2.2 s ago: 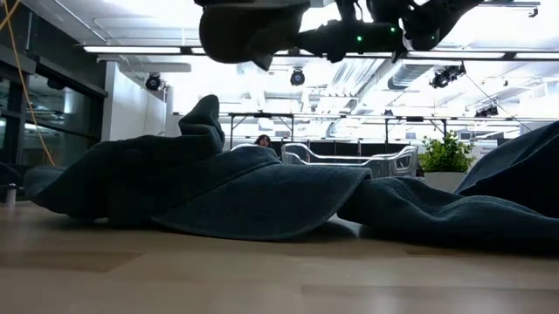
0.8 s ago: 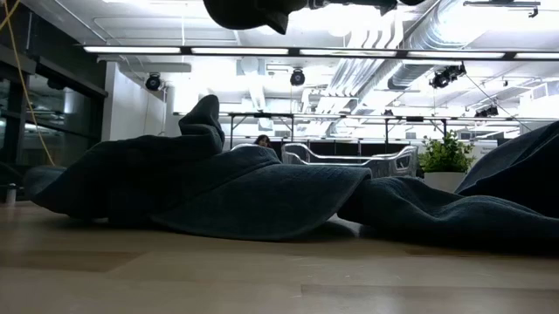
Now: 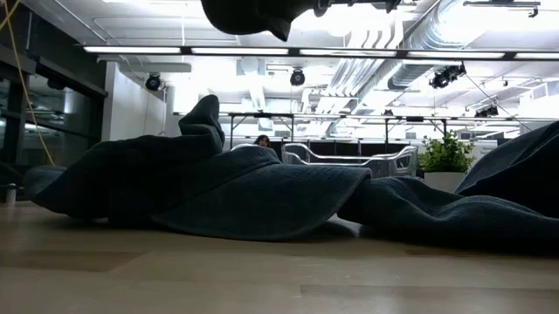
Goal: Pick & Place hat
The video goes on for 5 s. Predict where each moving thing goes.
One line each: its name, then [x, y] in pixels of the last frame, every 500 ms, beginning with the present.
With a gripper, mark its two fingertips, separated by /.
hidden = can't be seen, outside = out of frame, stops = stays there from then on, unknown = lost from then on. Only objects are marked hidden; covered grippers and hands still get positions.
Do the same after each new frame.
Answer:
gray baseball cap: [254, 5] [286, 41] [292, 44] [302, 35] [309, 27] [308, 28] [304, 30] [299, 39] [286, 58] [252, 88] [210, 108]
robot's left gripper: outside outside [256, 34]/[261, 12] [261, 61]/[267, 39] [281, 55]/[281, 33] [282, 48]/[281, 26] [281, 36]/[281, 35] [281, 35]/[281, 34] [258, 44]/[258, 44] [221, 77]/[221, 77] [187, 78]/[188, 78]
robot's right gripper: outside [284, 7]/[284, 7] [291, 10]/[291, 10] [305, 7]/[305, 7] outside [304, 4]/[304, 4] [302, 10]/[302, 10] [315, 12]/[318, 11] [354, 9]/[359, 9] [369, 21]/[375, 22] [364, 26]/[371, 28]

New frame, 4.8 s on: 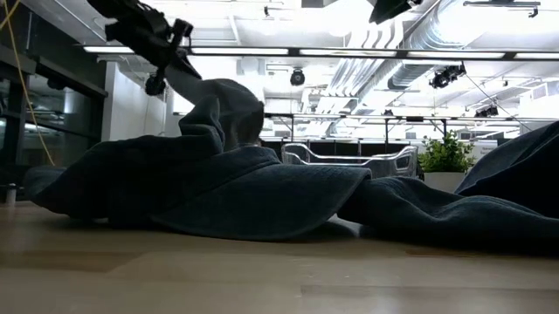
gray baseball cap: [223, 109] [200, 100] [190, 78] [187, 78] [178, 99] [186, 122] [189, 140] [188, 146] [187, 147] stops
robot's left gripper: [200, 80]/[200, 80] [174, 74]/[174, 73] [170, 45]/[171, 45] [165, 43]/[165, 43] [165, 60]/[165, 59] [180, 98]/[180, 98] [181, 133]/[181, 132] [182, 145]/[182, 145] [174, 150]/[177, 148] [171, 143]/[187, 132] [152, 127]/[171, 121]
robot's right gripper: [367, 22]/[373, 24] [360, 34]/[366, 36] [355, 40]/[361, 42] [356, 41]/[362, 42] [356, 45]/[363, 46] [357, 65]/[363, 65] [339, 47]/[344, 53] [307, 38]/[312, 47] [300, 47]/[305, 54] [300, 48]/[306, 55] [282, 55]/[289, 67]

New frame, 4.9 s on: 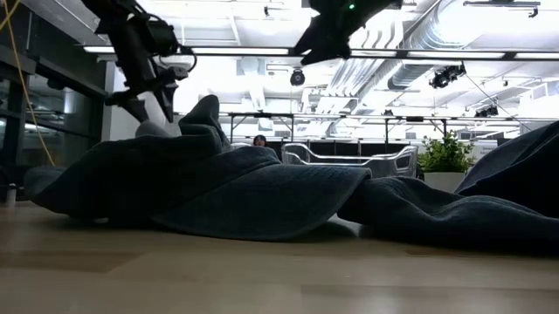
robot's left gripper: [152, 129]/[171, 122] [161, 123]/[177, 119] [166, 119]/[179, 113] [181, 125]/[190, 118] [191, 120]/[199, 112] [205, 111]/[214, 103] [214, 116]/[226, 101] [195, 109]/[207, 90] [177, 111]/[193, 87] [195, 129]/[228, 102] [193, 138]/[235, 125]
robot's right gripper: [293, 53]/[300, 63] [248, 67]/[255, 78] [261, 98]/[262, 99] [282, 101]/[283, 103] [286, 86]/[287, 88] [288, 82]/[290, 88] [294, 73]/[293, 81] [316, 70]/[314, 79] [342, 60]/[339, 74] [385, 75]/[379, 92] [396, 75]/[387, 92]

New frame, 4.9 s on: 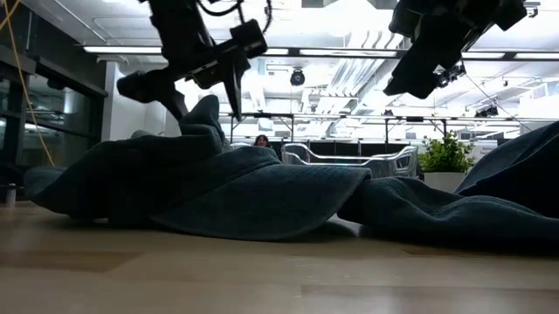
dark blue baseball cap: [135, 170] [135, 170] [132, 167] [182, 98] [275, 48] [318, 50] [334, 77] [330, 93] [332, 105] [334, 116] [335, 121]
robot's left gripper: [198, 138]/[239, 121] [199, 158]/[241, 148] [197, 156]/[199, 156] [223, 71]/[223, 71] [280, 7]/[280, 7] [312, 11]/[312, 11] [325, 42]/[325, 42] [312, 67]/[312, 67] [310, 78]/[310, 78] [322, 95]/[322, 95] [323, 108]/[323, 107]
robot's right gripper: [395, 76]/[386, 92] [397, 76]/[388, 92] [397, 76]/[388, 92] [398, 74]/[389, 92] [393, 40]/[385, 57] [387, 22]/[384, 42] [381, 39]/[384, 57] [386, 59]/[390, 74] [385, 61]/[390, 74] [385, 64]/[391, 76] [386, 65]/[392, 77]

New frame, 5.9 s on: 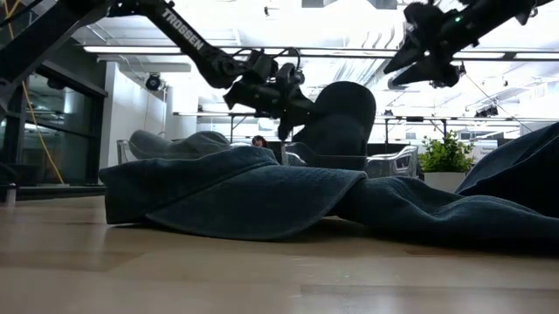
dark blue baseball cap: [337, 129] [341, 128] [344, 127] [344, 126] [344, 129] [344, 136] [370, 145] [368, 147] [374, 158] stops
robot's left gripper: [321, 120]/[322, 112] [321, 108]/[321, 107] [317, 95]/[316, 95] [316, 95]/[316, 95] [320, 106]/[319, 102] [313, 108]/[312, 97] [296, 94]/[300, 86] [295, 95]/[300, 87] [291, 88]/[296, 80] [270, 83]/[275, 75] [255, 101]/[263, 92]
robot's right gripper: [383, 72]/[390, 82] [358, 70]/[362, 75] [353, 65]/[353, 72] [351, 79]/[349, 87] [352, 82]/[352, 83] [353, 90]/[353, 91] [367, 105]/[367, 105] [364, 103]/[364, 103] [371, 130]/[371, 130] [367, 123]/[375, 128] [378, 82]/[387, 92]

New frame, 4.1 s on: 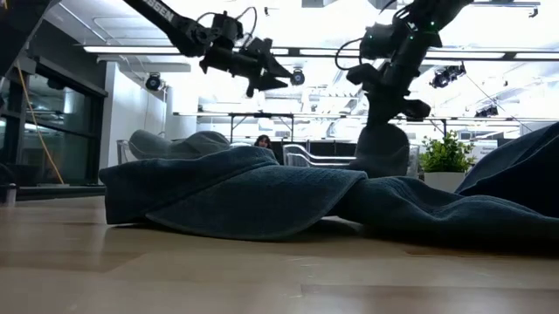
robot's left gripper: [288, 85]/[293, 76] [266, 85]/[271, 76] [254, 105]/[262, 96] [244, 117]/[259, 107] [220, 148]/[240, 138] [215, 175]/[234, 161] [225, 178]/[239, 158] [227, 178]/[239, 158] [230, 183]/[241, 160] [235, 171]/[246, 143] [240, 158]/[241, 157]
robot's right gripper: [367, 130]/[369, 131] [367, 117]/[377, 123] [385, 76]/[392, 86] [416, 58]/[419, 72] [439, 63]/[437, 81] [444, 55]/[442, 74] stops

